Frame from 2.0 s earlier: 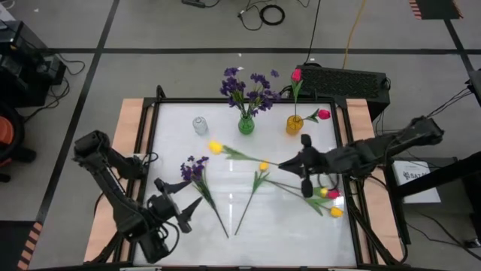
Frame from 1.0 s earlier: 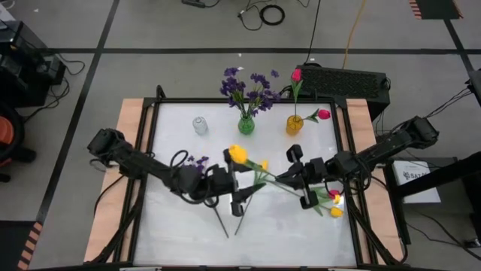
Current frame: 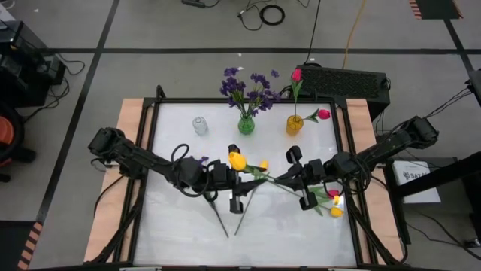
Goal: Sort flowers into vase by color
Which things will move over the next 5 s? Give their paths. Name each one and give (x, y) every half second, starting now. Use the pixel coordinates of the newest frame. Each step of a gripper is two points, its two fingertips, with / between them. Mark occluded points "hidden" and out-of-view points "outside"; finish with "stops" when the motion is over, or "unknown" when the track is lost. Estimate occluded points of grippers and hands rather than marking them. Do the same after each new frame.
yellow tulip: (253, 171) (252, 169) (228, 130) (212, 113) (196, 96) (183, 83) (184, 82) (190, 86) (195, 91) (198, 94) (198, 94)
robot's left gripper: (267, 170)/(268, 179) (265, 173)/(265, 174) (234, 135)/(234, 136) (193, 104)/(193, 104) (188, 95)/(188, 95) (188, 92)/(188, 92) (189, 91)/(189, 91) (191, 94)/(191, 94) (197, 99)/(198, 100) (187, 106)/(193, 110) (191, 136)/(193, 143)
robot's right gripper: (274, 180)/(274, 180) (274, 181)/(274, 180) (273, 185)/(270, 174) (272, 185)/(270, 174) (271, 186)/(269, 175) (271, 186)/(269, 175) (271, 186)/(269, 176) (271, 186)/(269, 176) (271, 186)/(269, 175) (271, 186)/(269, 176) (269, 182)/(268, 171)

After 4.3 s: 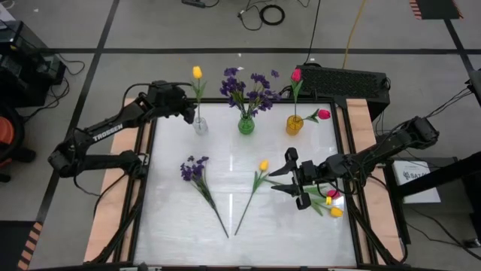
yellow tulip: (253, 192) (253, 192) (253, 192) (253, 192) (253, 192) (253, 192) (253, 191) (244, 169) (247, 158) (260, 165) (267, 173)
robot's left gripper: (193, 104)/(197, 106) (185, 118)/(189, 123) (213, 165)/(215, 174) (237, 185)/(240, 194) (252, 190)/(257, 199) (249, 191)/(253, 198) (251, 188)/(252, 189) (240, 172)/(240, 172) (238, 159)/(238, 159) (254, 172)/(254, 172) (259, 172)/(259, 172)
robot's right gripper: (271, 186)/(269, 176) (270, 184)/(268, 173) (268, 180)/(268, 170) (268, 180)/(267, 170) (268, 179)/(267, 169) (268, 179)/(267, 169) (268, 179)/(267, 169) (268, 180)/(267, 169) (261, 181)/(261, 171) (263, 175)/(261, 165) (263, 175)/(262, 170)

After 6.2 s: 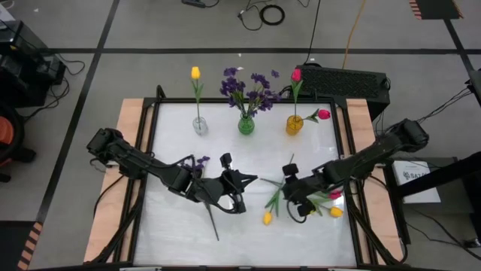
yellow tulip: (278, 193) (278, 192) (278, 193) (278, 194) (278, 195) (277, 196) (273, 197) (269, 190) (270, 178) (252, 186) (251, 185)
robot's left gripper: (257, 176)/(257, 176) (257, 176)/(257, 176) (257, 176)/(257, 176) (253, 173)/(253, 174) (249, 174)/(249, 174) (249, 175)/(249, 176) (249, 176)/(249, 176) (233, 167)/(233, 167) (249, 181)/(250, 188) (251, 178)/(254, 191) (253, 176)/(255, 189)
robot's right gripper: (284, 198)/(281, 190) (281, 198)/(279, 192) (279, 195)/(279, 194) (273, 195)/(273, 195) (279, 196)/(278, 193) (281, 199)/(278, 194) (277, 195)/(277, 195) (270, 188)/(270, 188) (262, 179)/(262, 179) (247, 186)/(247, 186) (247, 184)/(247, 184)

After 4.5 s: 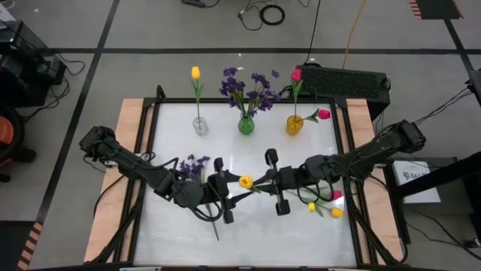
yellow tulip: (252, 186) (251, 185) (251, 183) (244, 182) (210, 140) (192, 109) (195, 108) (194, 105) (195, 105) (198, 112) (201, 118)
robot's left gripper: (251, 178)/(254, 191) (253, 176)/(255, 189) (254, 180)/(255, 184) (252, 182)/(252, 182) (217, 144)/(217, 144) (196, 108)/(196, 108) (198, 110)/(198, 110) (198, 106)/(198, 106) (197, 108)/(198, 108) (202, 111)/(202, 112) (198, 112)/(202, 120)
robot's right gripper: (247, 186)/(247, 186) (247, 184)/(247, 184) (247, 181)/(247, 181) (249, 184)/(248, 179) (268, 190)/(267, 176) (269, 192)/(268, 179) (270, 192)/(268, 179) (267, 183)/(266, 170) (265, 179)/(265, 166) stops

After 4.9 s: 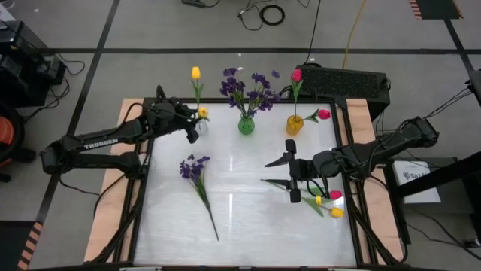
yellow tulip: (201, 117) (198, 122) (194, 127) (194, 128) (195, 129) (196, 129) (193, 123) (189, 120) stops
robot's left gripper: (199, 111)/(203, 117) (190, 112)/(198, 124) (183, 115)/(194, 126) (176, 115)/(189, 124) (175, 114)/(184, 127) (189, 129)/(193, 141) (182, 119)/(188, 126) (178, 109)/(185, 117) (177, 106)/(183, 115) (213, 170)/(216, 180) (210, 203)/(214, 210)
robot's right gripper: (266, 179)/(265, 167) (266, 179)/(265, 167) (266, 179)/(265, 167) (266, 179)/(265, 167) (266, 179)/(266, 166) (266, 175)/(265, 163) (266, 175)/(266, 163) (266, 175)/(265, 163) (268, 176)/(267, 164) (285, 193)/(286, 182) (271, 198)/(271, 187)

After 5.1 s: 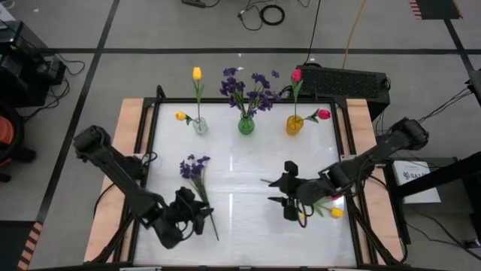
purple flower sprig: (201, 188) (201, 188) (204, 186) (216, 181) (231, 167) (252, 153) (263, 152) (265, 157) (265, 164) (263, 168) (257, 172)
robot's left gripper: (209, 204)/(214, 209) (202, 200)/(209, 203) (202, 193)/(208, 195) (210, 192)/(210, 192) (229, 180)/(229, 180) (248, 168)/(248, 169) (256, 169)/(256, 169) (254, 175)/(255, 176) (243, 168)/(255, 189) (254, 155)/(267, 176) (257, 164)/(263, 174)
robot's right gripper: (268, 198)/(269, 186) (262, 189)/(264, 179) (261, 188)/(263, 177) (262, 188)/(263, 177) (258, 189)/(259, 178) (241, 207)/(239, 192) (241, 207)/(238, 191) (239, 194)/(239, 193) (251, 185)/(251, 185) (254, 173)/(254, 173) (254, 169)/(254, 169)

